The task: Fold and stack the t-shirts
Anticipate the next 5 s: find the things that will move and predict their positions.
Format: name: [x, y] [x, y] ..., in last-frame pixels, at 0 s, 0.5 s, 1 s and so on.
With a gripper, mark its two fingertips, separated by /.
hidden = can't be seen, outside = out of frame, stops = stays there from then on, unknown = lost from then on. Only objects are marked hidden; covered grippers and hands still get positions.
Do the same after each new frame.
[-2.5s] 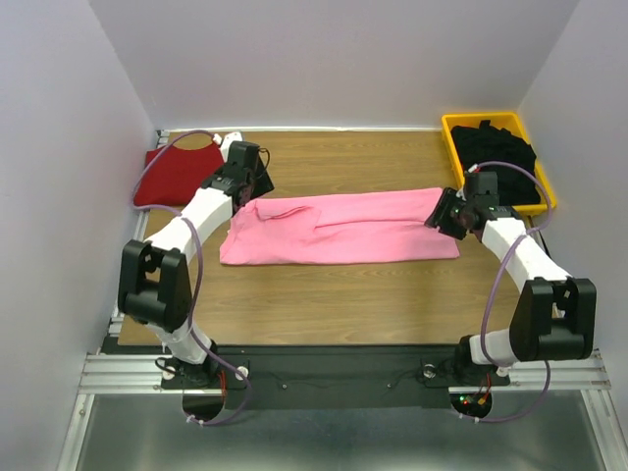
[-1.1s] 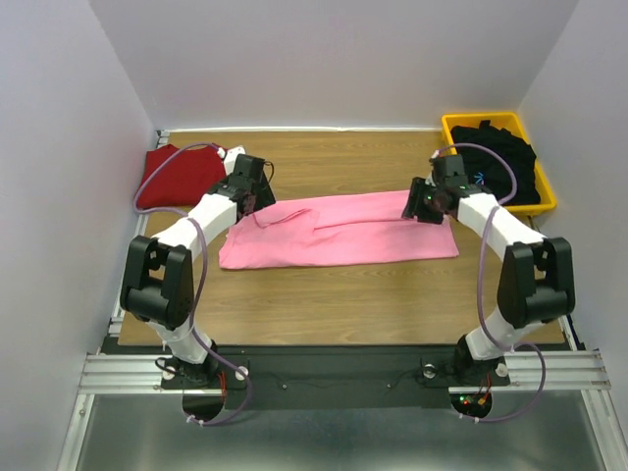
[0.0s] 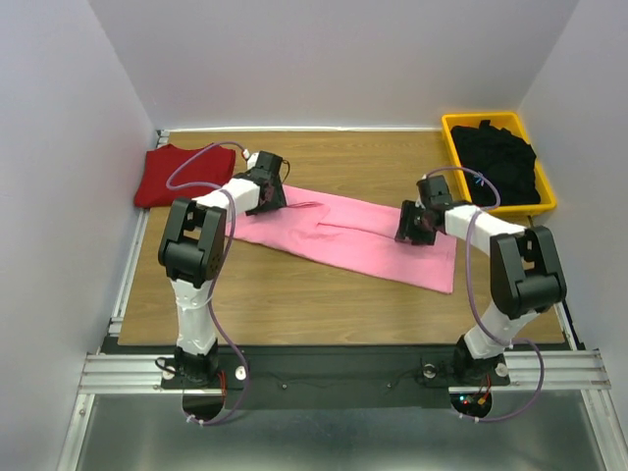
pink t-shirt: [345, 234] [349, 246] [347, 246] [346, 246] [340, 240] [327, 230] [321, 225] stops
robot's left gripper: [257, 212]/[277, 207] [280, 174]/[299, 171] [271, 176]/[292, 172] [279, 197]/[292, 194] [271, 188]/[283, 185] [271, 168]/[286, 166] [270, 172]/[290, 168] [276, 231]/[300, 224] [303, 308]/[325, 301] [311, 313]/[325, 309] [314, 314]/[320, 312]
robot's right gripper: [394, 241]/[410, 245] [366, 287]/[382, 290] [361, 257]/[378, 258] [371, 249]/[385, 247] [364, 258]/[376, 257] [348, 262]/[360, 263] [338, 263]/[350, 263] [365, 237]/[383, 239] [390, 266]/[410, 268] [389, 276]/[405, 277] [385, 286]/[398, 288]

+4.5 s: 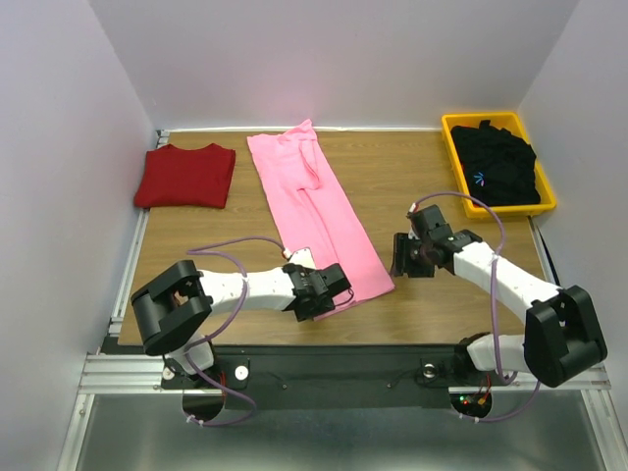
pink t-shirt: [320, 225] [320, 225] [320, 226] [318, 224] [312, 208] [310, 205] [308, 203] [306, 200] stops
robot's left gripper: [310, 313]/[325, 308] [314, 314]/[321, 312] [316, 315]/[320, 313] [318, 329]/[318, 329] [299, 275]/[299, 275] [279, 237]/[279, 237] [270, 228]/[270, 228] [271, 219]/[271, 219] [272, 220]/[272, 220] [255, 220]/[276, 214] [254, 230]/[275, 224]
robot's right gripper: [389, 274]/[406, 276] [385, 286]/[398, 288] [387, 287]/[390, 287] [395, 296]/[395, 296] [384, 232]/[384, 232] [363, 206]/[363, 206] [352, 199]/[352, 199] [356, 199]/[356, 199] [356, 199]/[356, 199] [349, 202]/[361, 203] [328, 214]/[335, 214]

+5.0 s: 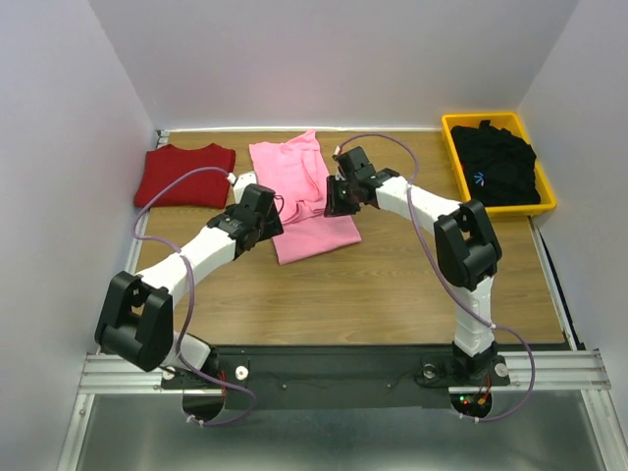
robot's left gripper: [253, 232]/[275, 226] [251, 235]/[273, 229] [250, 239]/[272, 234] [267, 222]/[276, 220] [267, 204]/[273, 203] [263, 207]/[279, 202] [280, 243]/[282, 242] [280, 246]/[282, 245] [280, 247]/[282, 246] [279, 248]/[281, 247] [272, 250]/[279, 246]
robot's right gripper: [327, 214]/[334, 214] [320, 212]/[326, 212] [305, 182]/[314, 182] [332, 187]/[347, 187] [344, 204]/[358, 204] [332, 208]/[341, 210] [321, 230]/[326, 231] [335, 232]/[339, 233] [298, 241]/[301, 241] [322, 245]/[325, 247] [344, 231]/[347, 234]

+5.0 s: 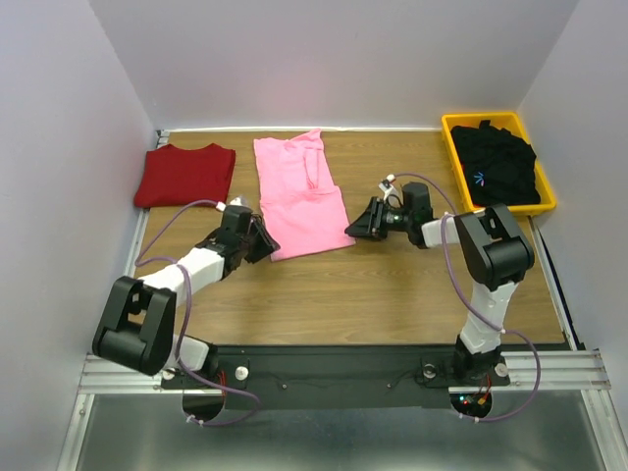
robot's left gripper: [272, 250]/[279, 246] [288, 256]/[288, 256] [287, 258]/[287, 258] [286, 202]/[286, 202] [278, 213]/[278, 213] [273, 213]/[277, 210] [257, 243]/[280, 233] [261, 260]/[276, 254] [270, 257]/[277, 255] [276, 255]/[276, 255] [277, 255]/[278, 255]
robot's right gripper: [344, 231]/[347, 234] [343, 222]/[347, 224] [335, 223]/[339, 224] [321, 186]/[325, 187] [319, 193]/[322, 195] [351, 183]/[355, 186] [341, 215]/[354, 217] [349, 235]/[364, 235] [347, 239]/[360, 239] [350, 241]/[360, 241] [352, 241]/[353, 240]

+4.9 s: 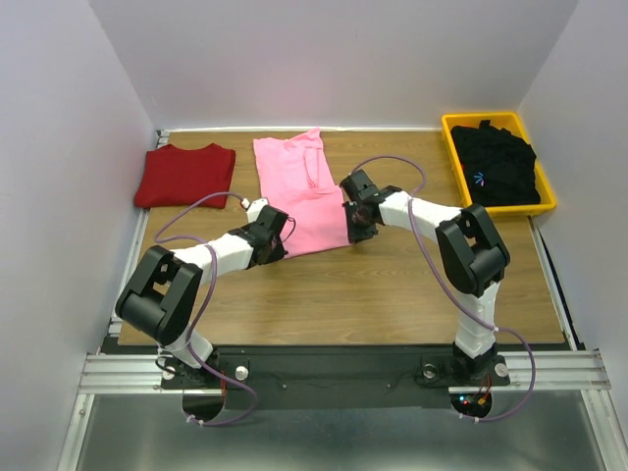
pink t-shirt: [301, 196] [305, 201] [327, 243] [322, 217] [322, 203] [322, 199] [320, 196] stops
robot's left gripper: [277, 255]/[277, 255] [288, 262]/[288, 262] [293, 305]/[293, 305] [291, 265]/[291, 265] [287, 227]/[287, 227] [281, 208]/[281, 208] [273, 193]/[273, 193] [272, 183]/[272, 183] [270, 178]/[270, 178] stops
robot's right gripper: [351, 241]/[355, 240] [361, 248]/[361, 248] [387, 292]/[387, 292] [384, 241]/[384, 241] [380, 203]/[380, 203] [373, 180]/[373, 180] [364, 169]/[364, 169] [361, 166]/[361, 166] [357, 158]/[357, 158] [355, 160]/[355, 160] [355, 164]/[355, 164]

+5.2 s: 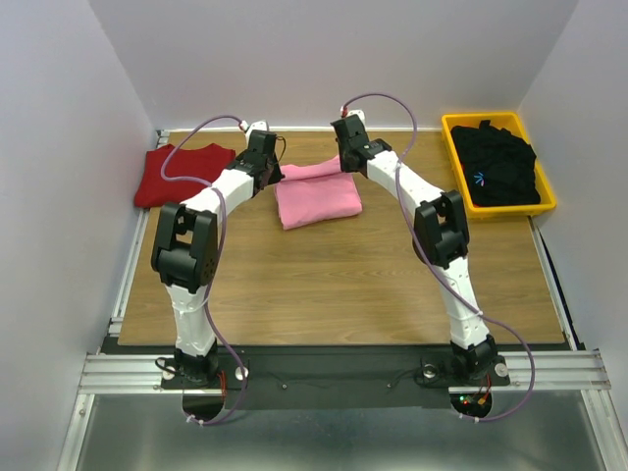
pink t-shirt: [317, 191] [315, 190] [314, 189] [314, 189] [314, 189] [315, 189] [316, 189] [316, 191] [322, 213] [323, 223] [325, 222]
robot's left gripper: [273, 175]/[273, 175] [271, 177]/[272, 177] [248, 163]/[273, 158] [250, 179]/[276, 176] [262, 170]/[279, 168] [275, 165]/[286, 164] [259, 158]/[283, 153] [281, 205]/[293, 203] [279, 250]/[292, 248] [286, 188]/[294, 186] [295, 199]/[301, 198]
robot's right gripper: [355, 164]/[355, 164] [354, 165]/[358, 165] [353, 164]/[363, 164] [345, 187]/[359, 188] [355, 204]/[369, 206] [359, 212]/[372, 214] [349, 186]/[359, 187] [340, 204]/[347, 205] [354, 242]/[362, 244] [330, 177]/[337, 178] [336, 195]/[341, 198]

